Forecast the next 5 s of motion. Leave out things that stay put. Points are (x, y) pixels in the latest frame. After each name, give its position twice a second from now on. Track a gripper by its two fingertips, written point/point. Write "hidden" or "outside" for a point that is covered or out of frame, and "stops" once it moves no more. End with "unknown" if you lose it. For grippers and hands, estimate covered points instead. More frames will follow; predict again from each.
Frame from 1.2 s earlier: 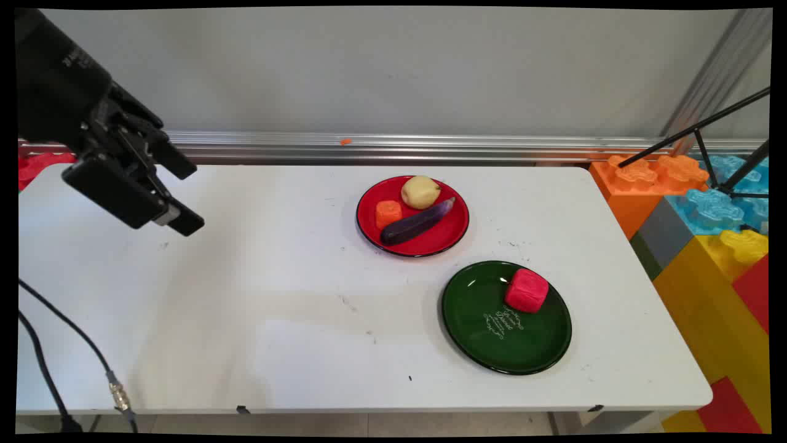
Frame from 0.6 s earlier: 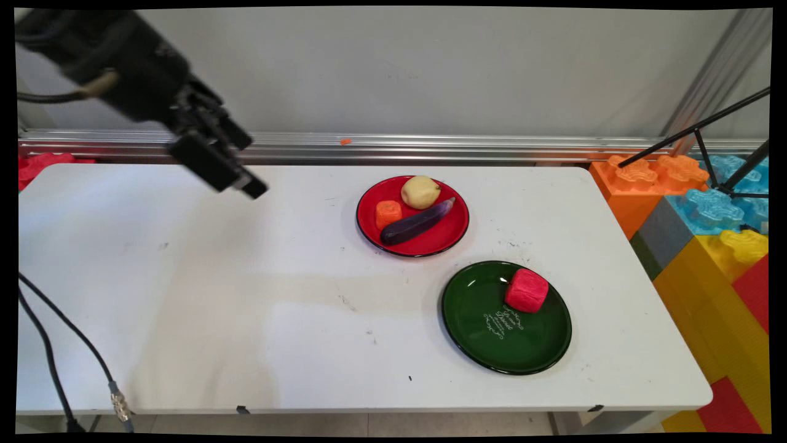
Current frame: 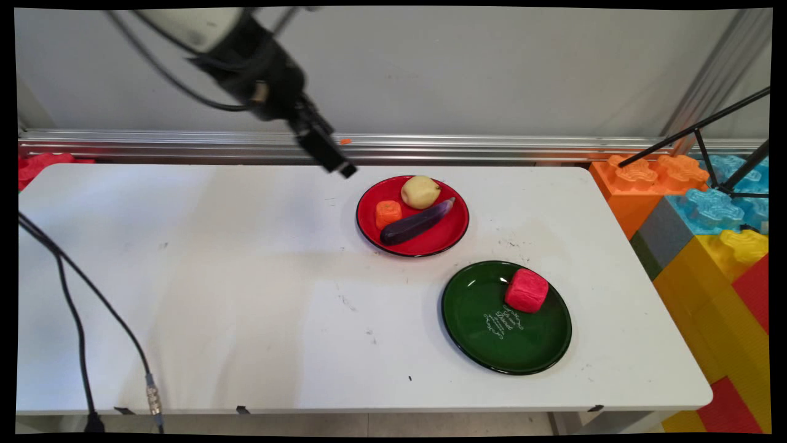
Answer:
black robot gripper: (352, 174)/(330, 134) (398, 177)/(378, 142) (440, 183)/(420, 152) (447, 205)/(425, 174) (448, 216)/(426, 186) (449, 227)/(427, 196) (447, 231)/(426, 201) (444, 232)/(427, 206) (441, 231)/(429, 212) (440, 228)/(431, 214) (443, 220)/(434, 207)

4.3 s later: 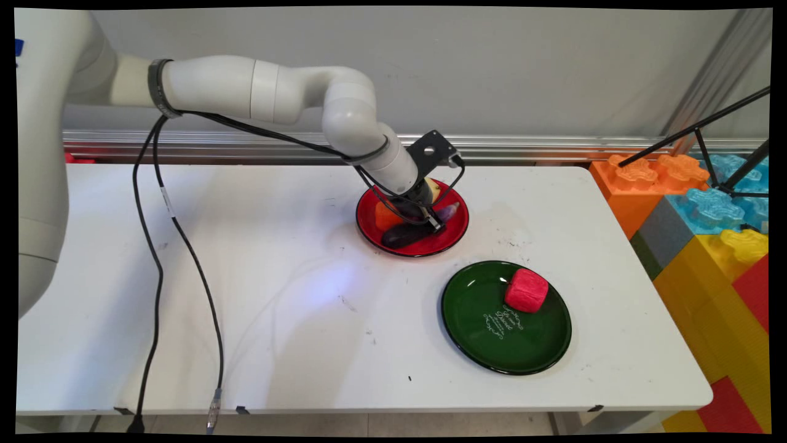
purple eggplant: (419, 229) (421, 223) (423, 217) (425, 210) (420, 217) (410, 244) (393, 269) (370, 295) (346, 320) (338, 329) (339, 333)
black robot gripper: (439, 230)/(430, 217) (442, 223)/(433, 210) (444, 215)/(436, 202) (447, 206)/(439, 194) (445, 213)/(436, 200) (438, 241)/(429, 226) (420, 269)/(412, 254) (393, 299)/(387, 283) (366, 329)/(361, 312) (357, 339)/(353, 322) (357, 344)/(354, 326)

